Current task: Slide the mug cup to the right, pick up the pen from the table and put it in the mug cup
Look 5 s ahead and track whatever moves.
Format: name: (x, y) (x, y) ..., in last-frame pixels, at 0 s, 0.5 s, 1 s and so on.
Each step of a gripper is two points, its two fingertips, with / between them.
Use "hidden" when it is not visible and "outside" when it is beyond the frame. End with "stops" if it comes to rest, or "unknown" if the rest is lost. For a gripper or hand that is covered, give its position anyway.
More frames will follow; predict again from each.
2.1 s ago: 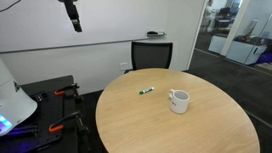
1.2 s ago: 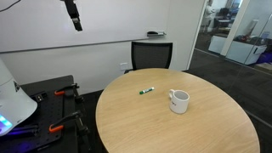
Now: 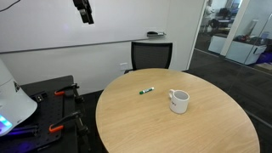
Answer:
gripper: (88, 23)/(92, 24) (103, 19)/(108, 18) (122, 33)/(130, 28) (136, 50)/(145, 43) (138, 52)/(147, 44) (152, 61)/(162, 53) (166, 72)/(174, 64) (169, 83)/(175, 76) (167, 94)/(174, 87) (169, 95)/(176, 88) (171, 100)/(178, 92)

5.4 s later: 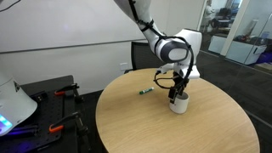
white mug: (179, 102) (179, 102) (179, 102) (179, 102) (179, 102) (180, 103) (179, 106) (176, 110) (172, 115) (164, 119) (159, 121)
gripper: (173, 103)/(180, 95) (173, 106)/(180, 98) (175, 106)/(178, 102) (176, 105)/(177, 104) (176, 105)/(177, 104) (177, 106)/(177, 105) (176, 109)/(177, 108) (172, 113)/(173, 112) (167, 117)/(168, 117) (157, 122)/(158, 122) (151, 125)/(153, 124)

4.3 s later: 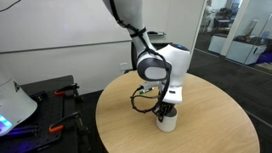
white mug: (167, 118) (160, 121) stops
gripper: (161, 121)/(162, 120) (153, 124)/(154, 123) (147, 126)/(154, 122) (146, 122)/(157, 116) (144, 116)/(159, 107) (151, 103)/(161, 92) (154, 85)/(157, 76) (155, 72)/(153, 65) (155, 70)/(150, 65) (153, 72)/(148, 67) (152, 74)/(147, 69)

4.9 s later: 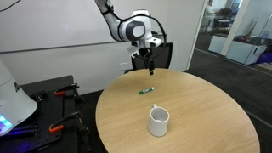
green and white marker pen: (147, 91) (147, 91) (147, 91) (147, 91) (147, 91) (147, 91) (147, 91) (147, 91) (147, 90) (149, 89) (150, 86)
gripper: (152, 74)/(147, 69) (150, 77)/(145, 72) (149, 84)/(143, 78) (150, 87)/(144, 82) (151, 89)/(144, 83) (151, 91)/(144, 85) (151, 91)/(146, 87) (150, 91)/(148, 89) (150, 91)/(148, 89) (152, 89)/(151, 88) (154, 87)/(153, 85)

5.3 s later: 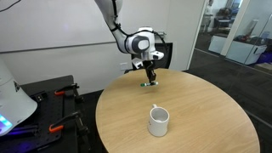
green and white marker pen: (149, 84) (152, 81) (155, 82) (157, 86) (160, 89) (163, 89) (161, 89) (164, 95) (170, 98) (168, 102) (166, 107)
gripper: (152, 85)/(151, 84) (155, 82)/(154, 81) (158, 84)/(158, 83) (159, 86)/(159, 85) (163, 90)/(163, 89) (164, 89)/(166, 90) (161, 89)/(164, 90) (162, 95)/(166, 96) (170, 98)/(173, 98) (169, 102)/(172, 102) (166, 107)/(169, 108)

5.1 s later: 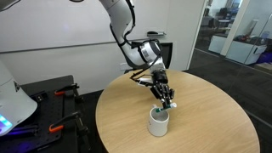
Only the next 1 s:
green and white marker pen: (166, 108) (157, 120) (159, 122)
gripper: (166, 108)/(169, 108) (162, 108)/(172, 109) (161, 102)/(176, 102)

